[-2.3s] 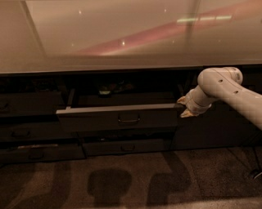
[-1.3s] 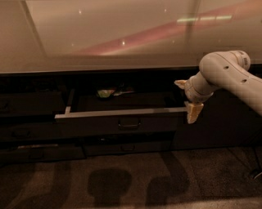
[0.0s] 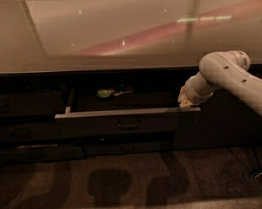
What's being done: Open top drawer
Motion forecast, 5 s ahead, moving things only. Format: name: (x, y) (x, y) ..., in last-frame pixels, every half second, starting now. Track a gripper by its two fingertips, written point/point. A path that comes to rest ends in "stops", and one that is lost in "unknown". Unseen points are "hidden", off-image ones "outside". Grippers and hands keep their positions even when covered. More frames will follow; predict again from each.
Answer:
dark drawer with metal handle: (127, 103) (127, 103) (127, 103) (127, 103) (127, 103) (127, 105) (128, 108) (128, 111) (128, 114) (128, 118) (129, 121)
green chip bag: (115, 90) (115, 90) (115, 90) (115, 90) (115, 90) (115, 91) (115, 94) (115, 97) (115, 100) (115, 103) (115, 105)
robot gripper: (179, 100)/(181, 106) (179, 102)/(181, 106) (179, 102)/(181, 107) (179, 103)/(181, 107) (179, 103)/(181, 107) (179, 105)/(181, 108) (180, 107)/(182, 111) (182, 110)/(183, 114) (183, 112)/(184, 117) (187, 117)/(188, 121) (190, 122)/(191, 126)

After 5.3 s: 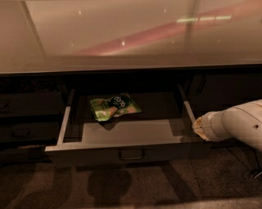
dark drawer with metal handle: (129, 123) (129, 124) (129, 124) (129, 122) (129, 120) (129, 120) (129, 120) (129, 120) (129, 124) (130, 130) (130, 135)
green chip bag: (115, 107) (115, 109) (115, 108) (115, 106) (115, 105) (115, 104) (115, 105) (115, 105) (115, 109) (115, 114) (115, 120)
robot gripper: (192, 125)/(194, 129) (190, 109)/(195, 133) (190, 109)/(196, 133) (190, 118)/(195, 132) (191, 122)/(194, 129) (192, 124)/(193, 128) (192, 125)/(193, 128) (190, 122)/(192, 126) (182, 115)/(188, 132) (170, 105)/(184, 142) (165, 111)/(184, 154)

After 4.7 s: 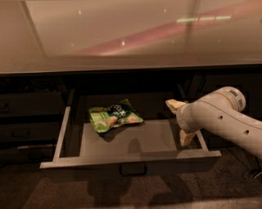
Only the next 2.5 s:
dark drawer with metal handle: (130, 131) (130, 137) (131, 143) (132, 153) stops
green chip bag: (115, 116) (115, 123) (115, 130) (116, 142) stops
robot gripper: (166, 102)/(183, 145) (166, 114)/(185, 158) (167, 125)/(190, 171) (172, 139)/(197, 187) (177, 126)/(200, 177) (181, 113)/(203, 167)

